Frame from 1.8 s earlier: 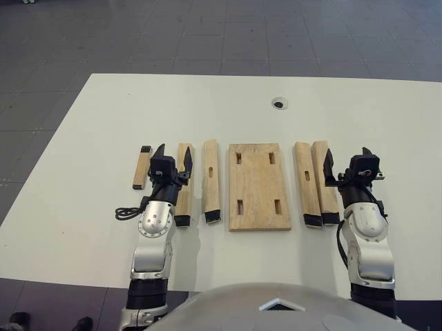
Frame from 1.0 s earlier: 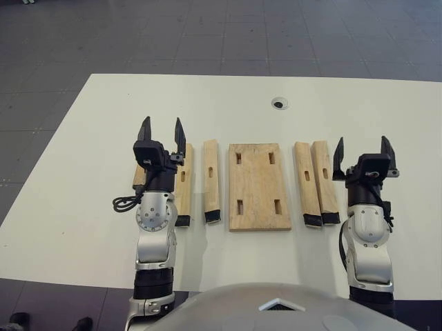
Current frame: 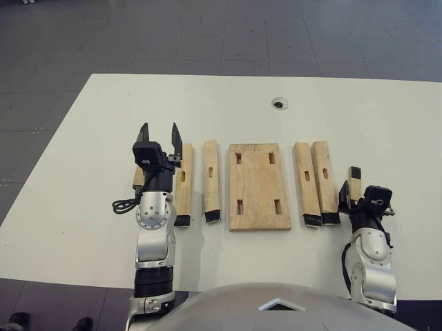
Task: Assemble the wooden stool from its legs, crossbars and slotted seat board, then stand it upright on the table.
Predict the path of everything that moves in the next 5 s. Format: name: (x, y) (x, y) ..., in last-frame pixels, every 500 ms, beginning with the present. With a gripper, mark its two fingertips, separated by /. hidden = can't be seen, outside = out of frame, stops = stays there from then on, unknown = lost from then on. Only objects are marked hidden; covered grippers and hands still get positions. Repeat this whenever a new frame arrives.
short wooden crossbar with black ends: (354, 190) (354, 190) (354, 190) (354, 190) (358, 156) (332, 128) (286, 119) (261, 115) (259, 122) (228, 134) (170, 155)
left gripper: (146, 123)/(174, 122) (147, 125)/(174, 124) (148, 125)/(175, 125) (148, 126)/(175, 125) (144, 111)/(169, 109) (166, 96)/(192, 92) (209, 88)/(237, 84) (239, 84)/(265, 85) (235, 93)/(258, 95) (206, 108)/(223, 109) (155, 132)/(166, 132)
right gripper: (346, 180)/(381, 187) (347, 191)/(373, 196) (353, 186)/(375, 194) (350, 193)/(368, 198) (351, 169)/(366, 169) (330, 145)/(344, 139) (291, 136)/(303, 125) (269, 133)/(280, 119) (268, 140)/(282, 123) (277, 148)/(294, 130) (297, 156)/(316, 141)

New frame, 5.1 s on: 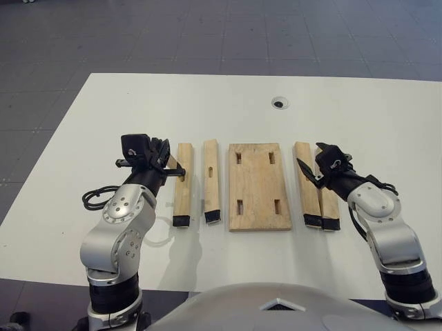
short wooden crossbar with black ends: (171, 161) (171, 154) (173, 165) (173, 165) (173, 165) (172, 161) (170, 151) (169, 145) (169, 141) (168, 137) (168, 137)
slotted wooden leg with black tip: (183, 185) (183, 185) (183, 185) (182, 185) (181, 184) (179, 180) (176, 171) (175, 166) (176, 164) stops
left gripper: (156, 139)/(167, 139) (154, 130)/(166, 131) (157, 142)/(168, 144) (157, 142)/(169, 144) (157, 143)/(169, 145) (157, 139)/(169, 141) (156, 129)/(168, 132) (157, 122)/(169, 127) (160, 118)/(172, 122) (150, 97)/(168, 97) (148, 58)/(165, 56)

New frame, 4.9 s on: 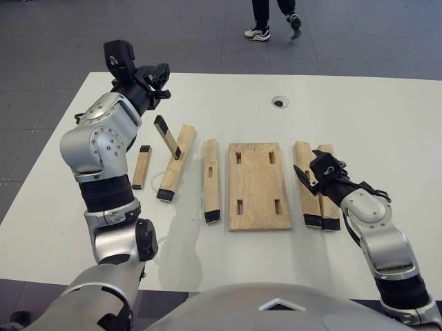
short wooden crossbar with black ends: (168, 137) (168, 137) (169, 136) (170, 135) (171, 134) (172, 134) (207, 105) (260, 70) (285, 80) (282, 82) (279, 86)
slotted wooden leg with black tip: (177, 163) (177, 163) (177, 162) (178, 161) (179, 161) (179, 161) (226, 139) (294, 112) (319, 125) (316, 127) (315, 128)
left gripper: (151, 67)/(168, 65) (135, 25)/(153, 22) (144, 73)/(163, 73) (152, 121)/(173, 125) (161, 169)/(183, 176) (163, 174)/(182, 178) (196, 160)/(211, 166) (242, 143)/(255, 153) (259, 154)/(270, 167) (258, 154)/(269, 167) (261, 152)/(272, 168)
right gripper: (294, 165)/(312, 150) (294, 164)/(312, 150) (294, 165)/(313, 151) (295, 165)/(314, 151) (296, 166)/(314, 152) (295, 165)/(314, 151) (298, 162)/(306, 153) (302, 153)/(292, 150) (294, 129)/(281, 129) (289, 134)/(283, 133) (286, 136)/(281, 135)

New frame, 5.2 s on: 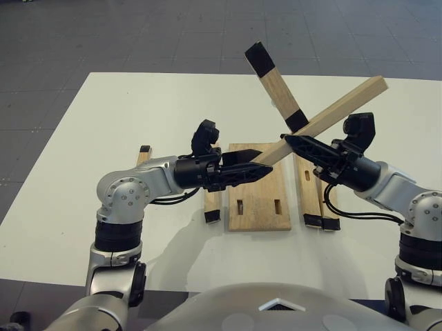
short wooden crossbar with black ends: (277, 88) (285, 105) (309, 100) (304, 96) (302, 107) (306, 126) (304, 126) (295, 122) (298, 118) (298, 118) (291, 113)
slotted wooden leg with black tip: (314, 128) (318, 139) (334, 129) (330, 127) (335, 131) (339, 147) (335, 146) (328, 139) (330, 136) (331, 135) (324, 127)
slotted wooden leg with black tip: (211, 181) (211, 181) (211, 181) (211, 181) (198, 179) stops
slotted wooden leg with black tip: (307, 185) (307, 185) (307, 185) (307, 185) (316, 188) stops
slotted wooden seat board: (258, 187) (258, 187) (258, 187) (257, 191) (254, 197) (253, 193) (254, 189) (256, 183) (257, 182) (256, 182) (255, 179)
left gripper: (262, 152)/(274, 168) (224, 108)/(237, 122) (230, 175)/(240, 201) (233, 177)/(237, 204) (225, 166)/(229, 191) (221, 160)/(227, 185) (221, 157)/(229, 182) (222, 154)/(231, 178) (223, 152)/(231, 177) stops
right gripper: (285, 137)/(280, 136) (293, 146)/(294, 143) (308, 135)/(311, 134) (304, 133)/(307, 131) (305, 144)/(309, 141) (309, 159)/(312, 157) (307, 158)/(311, 156) (299, 154)/(303, 152) (301, 152)/(305, 150) (296, 158)/(302, 155) (296, 154)/(306, 149)

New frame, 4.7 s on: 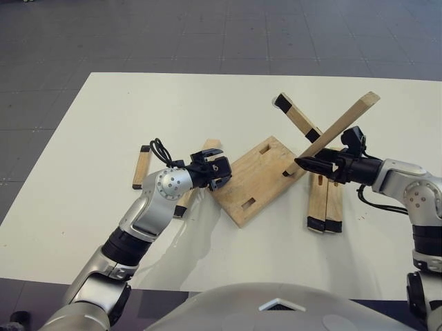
short wooden crossbar with black ends: (298, 118) (286, 110) (274, 102) (265, 95) (265, 95) (265, 95) (266, 96) (267, 97) (268, 99) (268, 99) (256, 97)
slotted wooden leg with black tip: (331, 134) (320, 122) (309, 109) (300, 99) (300, 99) (300, 99) (301, 99) (301, 102) (302, 103) (302, 103) (289, 96)
slotted wooden seat board: (256, 181) (254, 177) (252, 173) (250, 170) (250, 170) (250, 170) (250, 170) (249, 170) (249, 170) (249, 170) (252, 168)
left gripper: (222, 151)/(231, 176) (225, 150)/(234, 175) (227, 148)/(236, 174) (229, 147)/(238, 173) (230, 148)/(239, 174) (231, 149)/(240, 174) (230, 148)/(239, 173) (229, 145)/(239, 171) (224, 143)/(234, 168) (203, 143)/(215, 168) (209, 153)/(222, 176)
right gripper: (294, 160)/(301, 157) (296, 150)/(310, 144) (299, 139)/(318, 131) (300, 131)/(325, 120) outside (294, 0)/(319, 0) outside outside outside (291, 162)/(314, 150) (279, 158)/(299, 147)

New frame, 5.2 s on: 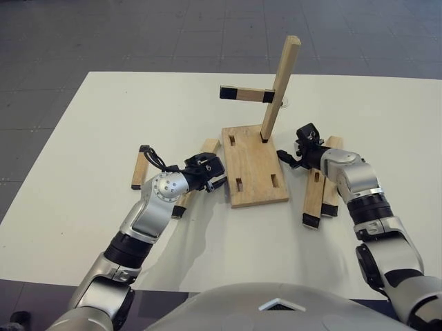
slotted wooden leg with black tip: (331, 177) (331, 177) (336, 172) (337, 171) (333, 170) (346, 61) (326, 21) (281, 45) (235, 68) (201, 56) (174, 47)
left gripper: (215, 154)/(227, 177) (214, 152)/(227, 174) (214, 151)/(226, 174) (214, 153)/(227, 176) (215, 154)/(228, 177) (210, 107)/(228, 123) (218, 82)/(238, 92) (236, 80)/(254, 85) (254, 79)/(270, 79) (217, 60)/(230, 60) (188, 46)/(198, 46)
right gripper: (277, 152)/(297, 141) (327, 178)/(363, 174) (342, 191)/(376, 188) (336, 186)/(366, 186) (331, 191)/(353, 190) (341, 113)/(368, 110) (332, 89)/(358, 82) (310, 116)/(328, 104) (287, 142)/(297, 126) (285, 159)/(293, 141) (283, 173)/(290, 153)

